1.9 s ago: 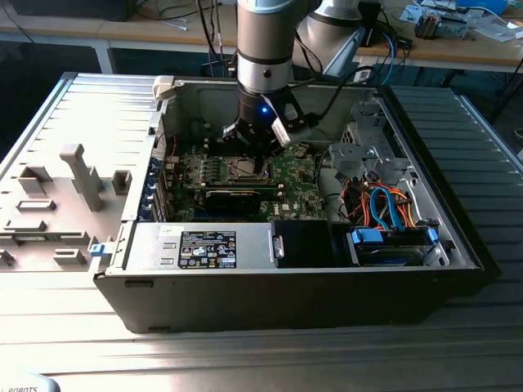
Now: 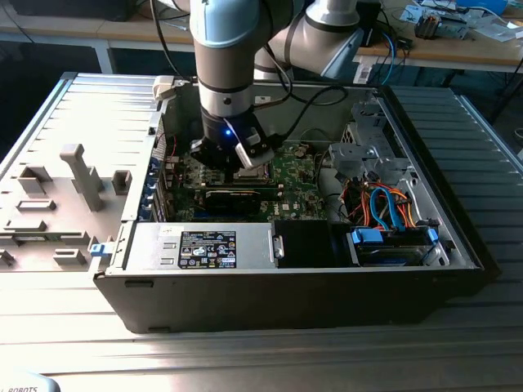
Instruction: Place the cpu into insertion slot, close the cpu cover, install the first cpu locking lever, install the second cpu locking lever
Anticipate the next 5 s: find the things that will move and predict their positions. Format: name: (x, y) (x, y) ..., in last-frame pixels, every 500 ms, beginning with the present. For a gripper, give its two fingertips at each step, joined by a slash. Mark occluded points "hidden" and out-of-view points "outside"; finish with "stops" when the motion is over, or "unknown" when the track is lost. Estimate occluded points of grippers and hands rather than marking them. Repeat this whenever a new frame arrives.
metal CPU locking lever: (231, 172) (231, 172) (231, 172) (231, 172) (231, 172) (232, 173) (235, 173) (241, 176) (245, 179) stops
gripper: (230, 180)/(229, 180) (227, 181)/(227, 181) (227, 180)/(226, 180) (227, 180)/(226, 181) (227, 180)/(226, 180) (227, 179)/(226, 179) (231, 180)/(231, 180) (238, 181)/(238, 181) (244, 181)/(244, 181) stops

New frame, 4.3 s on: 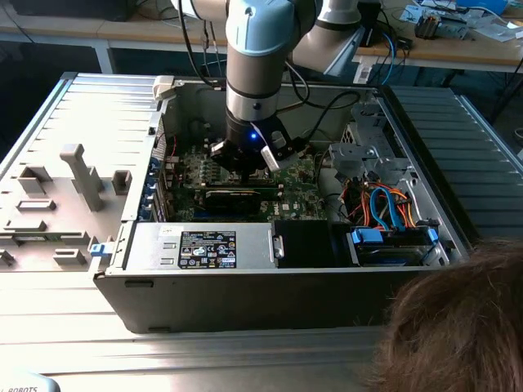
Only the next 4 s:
gripper: (245, 181)/(244, 181) (245, 181)/(245, 181) (245, 181)/(245, 181) (246, 181)/(246, 181) (248, 181)/(247, 181) (249, 181)/(249, 181) (251, 180)/(250, 180) (251, 174)/(250, 174) (251, 169)/(251, 169)

